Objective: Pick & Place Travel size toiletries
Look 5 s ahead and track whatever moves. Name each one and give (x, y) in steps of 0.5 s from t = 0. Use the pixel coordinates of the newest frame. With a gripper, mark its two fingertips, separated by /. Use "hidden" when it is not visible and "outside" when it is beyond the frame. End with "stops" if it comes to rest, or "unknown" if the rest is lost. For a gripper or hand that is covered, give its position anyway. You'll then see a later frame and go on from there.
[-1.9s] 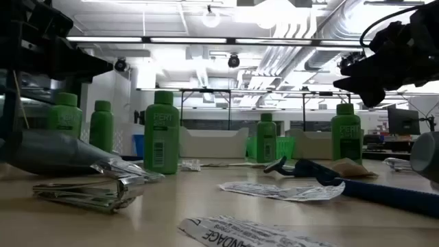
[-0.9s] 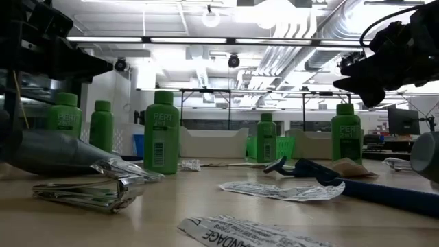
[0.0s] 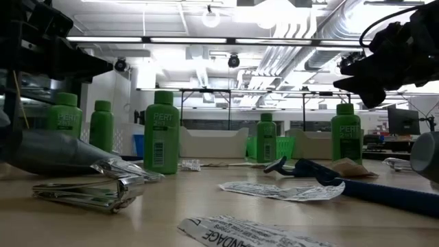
green shampoo bottle: (346, 136) (346, 136) (346, 136) (346, 136) (346, 136) (346, 136) (346, 136) (346, 136) (345, 136) (324, 112) (327, 89)
robot's right gripper: (340, 76)/(335, 87) (339, 77)/(334, 88) (351, 104)/(342, 111) (365, 126)/(354, 131) (374, 120)/(352, 133) (354, 111)/(336, 121) (343, 116)/(329, 124) (340, 111)/(329, 119) (336, 113)/(332, 116) (317, 92)/(317, 94) (322, 68)/(329, 68)

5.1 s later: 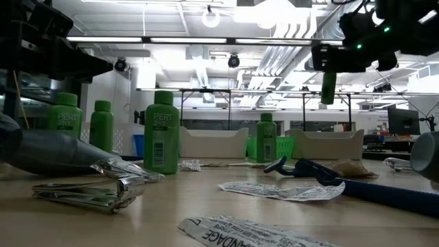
green shampoo bottle: (329, 84) (335, 111) (340, 128) (337, 134) (333, 139) stops
robot's right gripper: (324, 70)/(331, 70) (333, 99)/(340, 99) (335, 117)/(342, 117) (330, 122)/(337, 122) (329, 125)/(336, 125) (327, 125)/(335, 125) (325, 120)/(340, 119) (300, 90)/(314, 91) (279, 103)/(278, 103) (271, 119)/(270, 119) (264, 125)/(264, 126)

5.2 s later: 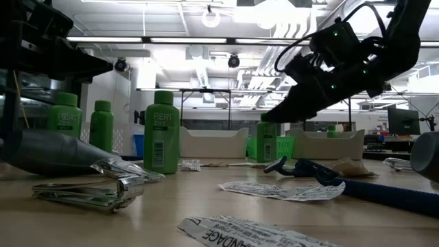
green shampoo bottle: (266, 139) (266, 139) (265, 139) (266, 134) (278, 112) (296, 104) (320, 123) (325, 138) stops
robot's right gripper: (261, 119)/(261, 122) (260, 116)/(260, 119) (262, 121)/(262, 123) (261, 119)/(261, 120) (265, 101)/(268, 103) (303, 87)/(307, 88) (320, 115)/(325, 115) (322, 129)/(328, 129) (320, 131)/(330, 130) (315, 118)/(332, 119) (305, 90)/(320, 93)

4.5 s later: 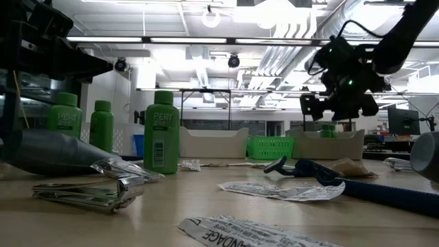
robot's left gripper: (111, 71)/(106, 69) (111, 71)/(106, 69) (112, 69)/(107, 66) (115, 71)/(111, 67) (113, 93)/(109, 86) (73, 98)/(59, 79) (51, 111)/(62, 91) (67, 95)/(82, 84) (68, 100)/(85, 92) (47, 95)/(59, 91) (41, 88)/(32, 87)
robot's right gripper: (315, 118)/(332, 119) (305, 90)/(320, 93) (298, 88)/(306, 92) stops

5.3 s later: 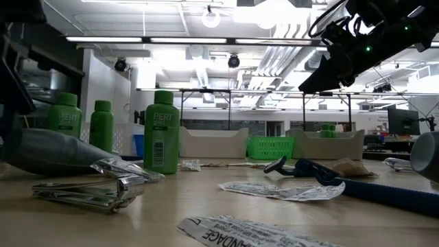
green shampoo bottle: (64, 133) (64, 133) (64, 133) (64, 133) (64, 133) (64, 133) (64, 120) (93, 65) (159, 51) (178, 62) (197, 72)
robot's left gripper: (34, 111)/(31, 113) (43, 140)/(43, 140) (40, 145)/(39, 146) (64, 151)/(72, 154) (66, 161)/(77, 167) (66, 165)/(71, 169) (60, 147)/(62, 149) (99, 89)/(100, 91) (184, 77)/(186, 76) (216, 98)/(216, 97) (217, 98)/(217, 96)
robot's right gripper: (299, 90)/(304, 92) (299, 90)/(304, 92) (299, 90)/(304, 92) (299, 90)/(304, 92) (299, 90)/(304, 92) (299, 90)/(304, 92) (299, 88)/(302, 91) (271, 68)/(271, 76) (250, 58)/(250, 66) (222, 61)/(224, 68) (206, 59)/(205, 67)

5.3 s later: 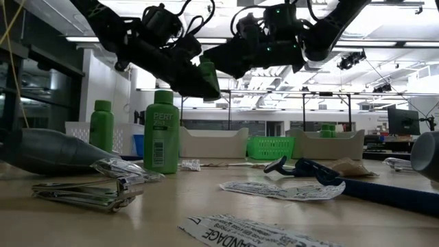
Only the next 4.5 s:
green shampoo bottle: (209, 78) (209, 78) (210, 82) (236, 88) (285, 96) (303, 111) (313, 128) (317, 136) (316, 139) (316, 140)
robot's left gripper: (217, 98)/(217, 96) (217, 98)/(217, 96) (216, 100)/(217, 98) (202, 102)/(206, 100) stops
robot's right gripper: (204, 55)/(204, 63) (199, 57)/(199, 63) (199, 61)/(200, 64) (223, 75)/(225, 77) (283, 84)/(287, 85) (306, 103)/(312, 103) (310, 116)/(316, 115) (313, 123)/(319, 122) (310, 124)/(318, 124) (309, 124)/(318, 124)

